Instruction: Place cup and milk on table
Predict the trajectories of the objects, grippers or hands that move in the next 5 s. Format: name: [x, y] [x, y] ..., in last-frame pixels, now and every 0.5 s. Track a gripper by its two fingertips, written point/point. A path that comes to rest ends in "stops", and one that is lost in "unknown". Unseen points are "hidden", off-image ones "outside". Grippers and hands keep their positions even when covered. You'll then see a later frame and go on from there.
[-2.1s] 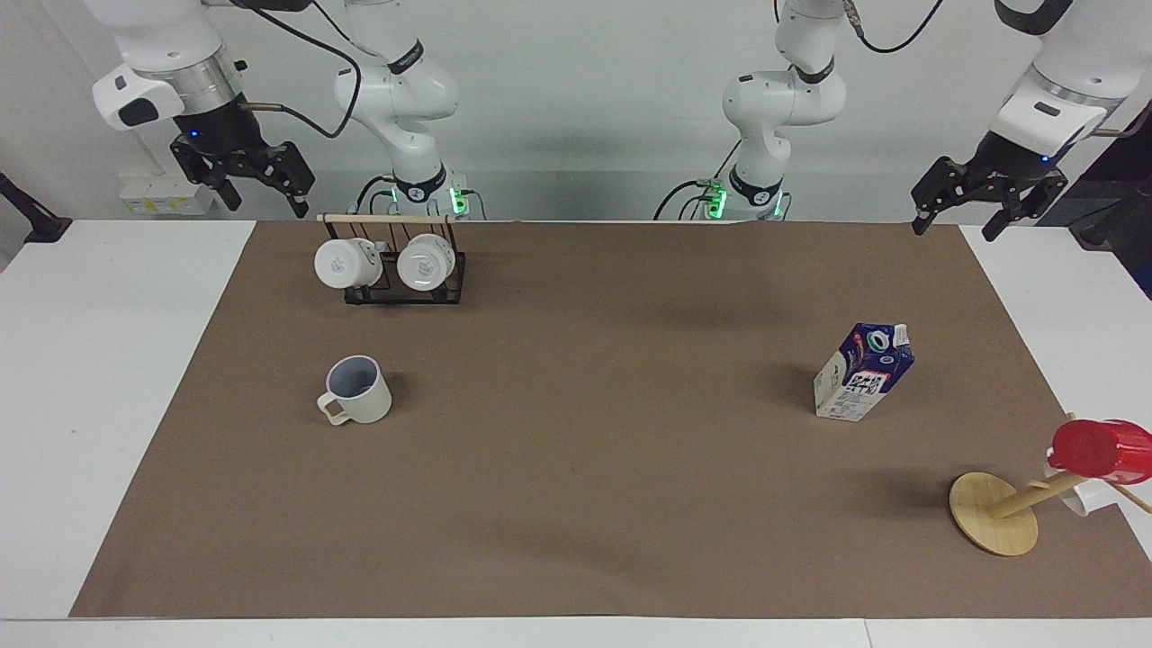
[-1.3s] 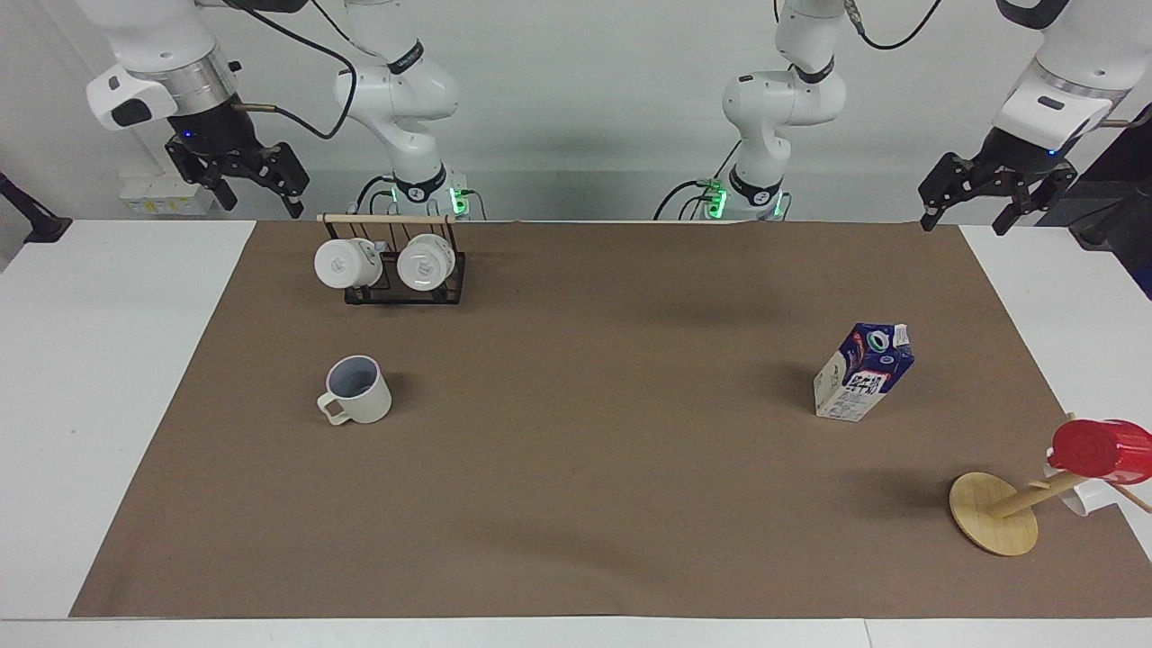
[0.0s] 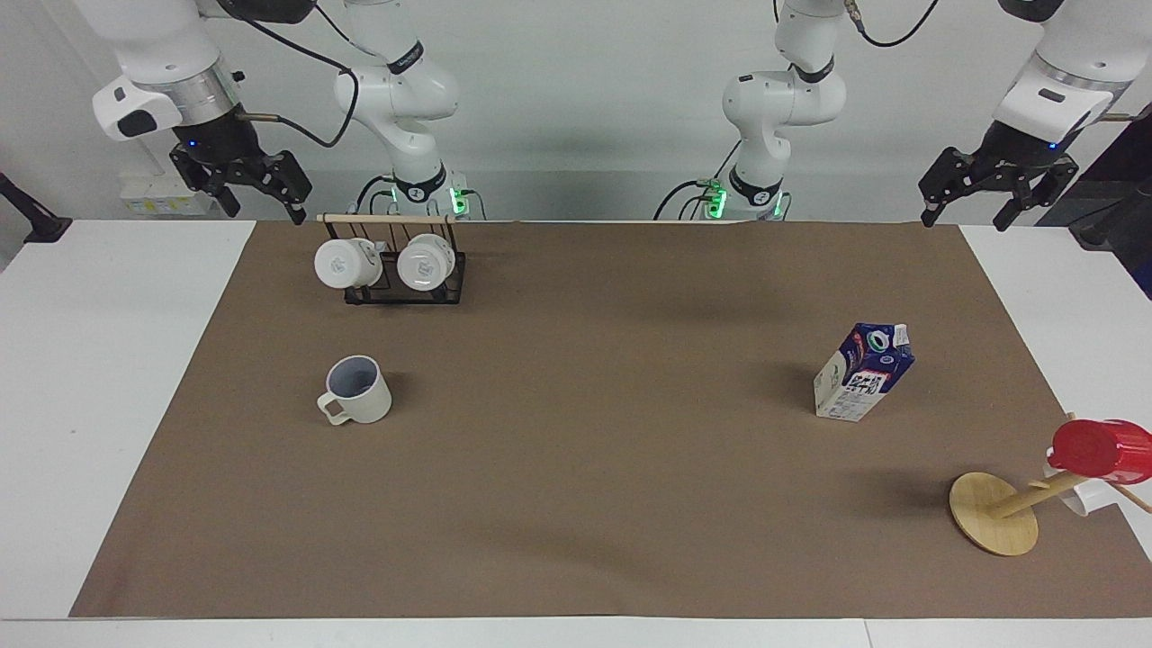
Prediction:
white mug with dark interior: [356, 391] [356, 391] [356, 391] [356, 391] [356, 391] [357, 392] [370, 399] [415, 382] [470, 369] [507, 364] [534, 372]
robot's left gripper: [931, 223]/[998, 226] [933, 223]/[1000, 226] [932, 223]/[999, 226] [935, 227]/[1002, 230] [939, 259]/[1006, 261] [928, 280]/[992, 281] [927, 283]/[990, 284] [923, 290]/[982, 285] [917, 304]/[953, 278] [902, 322]/[923, 286] [892, 353]/[903, 313]
robot's right gripper: [236, 212]/[297, 220] [238, 216]/[299, 223] [298, 295]/[358, 298] [343, 371]/[397, 372] [354, 386]/[404, 387] [379, 392]/[388, 392] [391, 391]/[393, 391] [442, 370]/[445, 370] [489, 358]/[492, 358] [533, 353]/[536, 353] [559, 363]/[561, 363]

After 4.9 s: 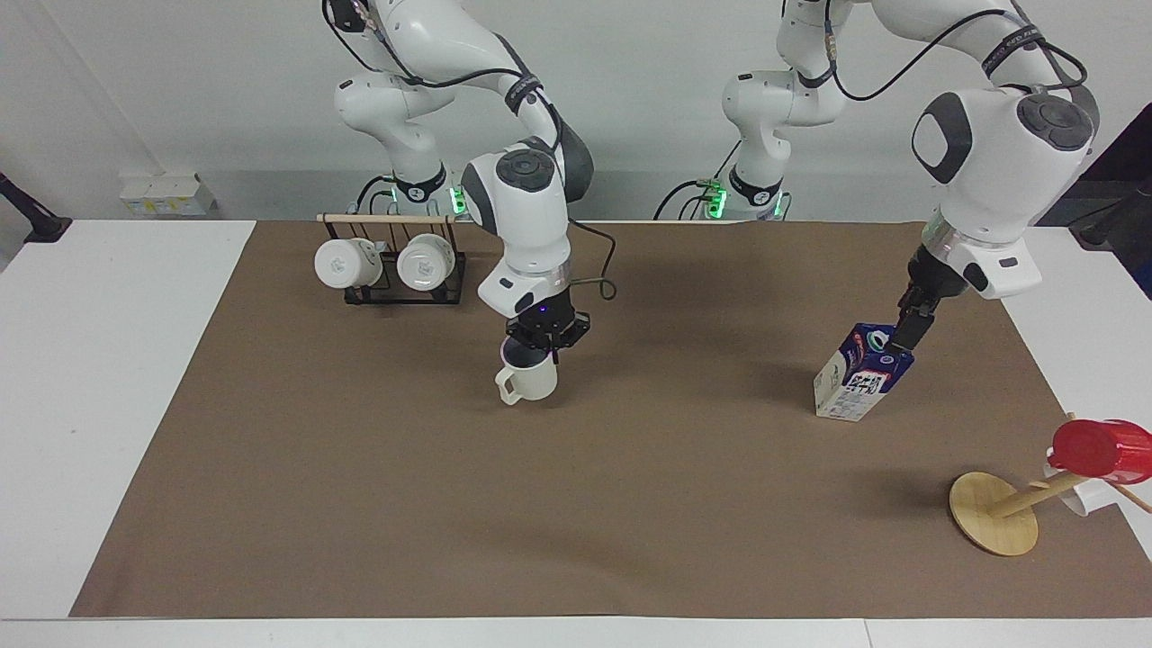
white mug with dark interior: [529, 371] [549, 373] [558, 371] [560, 372] [560, 373] [569, 368] [577, 364] stops
blue and white milk carton: [862, 373] [862, 373] [862, 372] [862, 371] [859, 369] [857, 360] [842, 348] [785, 340] [723, 338] [672, 344] [673, 345]
robot's left gripper: [895, 350]/[907, 310] [883, 362]/[895, 322] [878, 370]/[889, 330] [875, 369]/[885, 333] [878, 364]/[886, 336] [879, 352]/[888, 331] [863, 336]/[879, 318] [788, 319]/[815, 305] [726, 312]/[756, 307] [664, 318]/[695, 319] [666, 321]/[698, 323]
robot's right gripper: [549, 362]/[552, 361] [569, 367]/[572, 366] [580, 364]/[582, 364] [582, 365]/[585, 365] [582, 366]/[584, 365] [589, 362]/[591, 362] [599, 356]/[601, 356] [583, 360]/[614, 355] [511, 341]/[568, 340] [421, 330]/[480, 333] [338, 305]/[398, 310]

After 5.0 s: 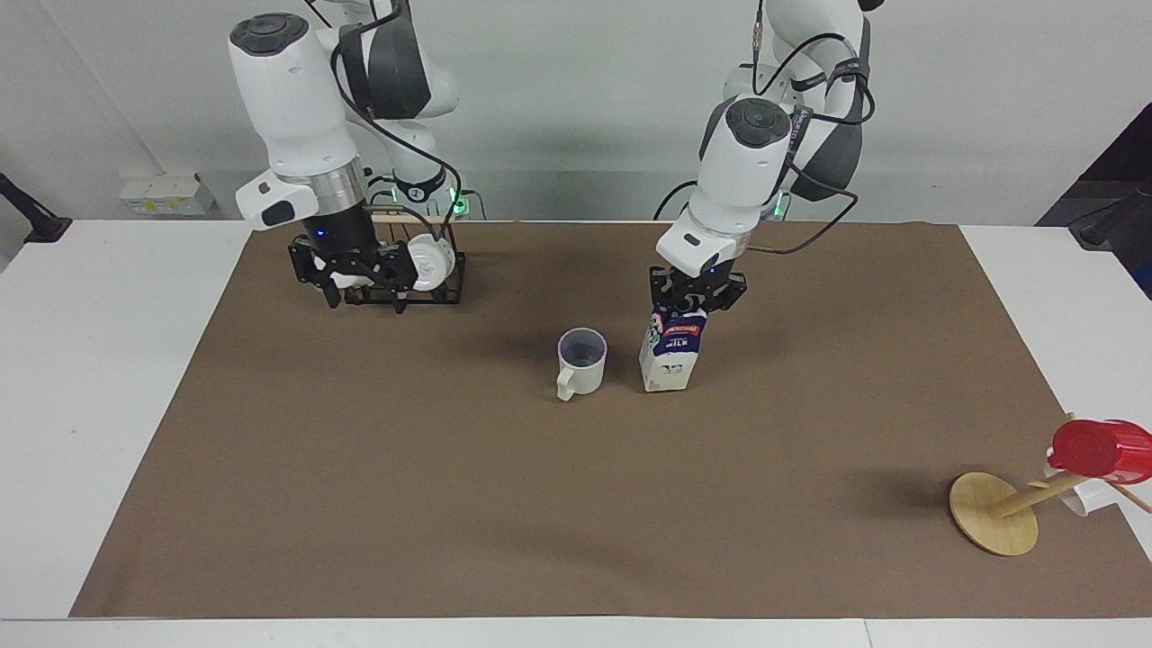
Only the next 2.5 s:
robot's left gripper: [666, 321]/[698, 323] [657, 316]/[710, 320] [668, 299]/[724, 303] [752, 267]/[812, 266] [852, 250]/[916, 247] [879, 225]/[943, 221]
robot's right gripper: [335, 303]/[396, 309] [279, 255]/[341, 262] [252, 236]/[315, 242] [254, 236]/[317, 242] [255, 236]/[318, 242] [255, 208]/[317, 214]

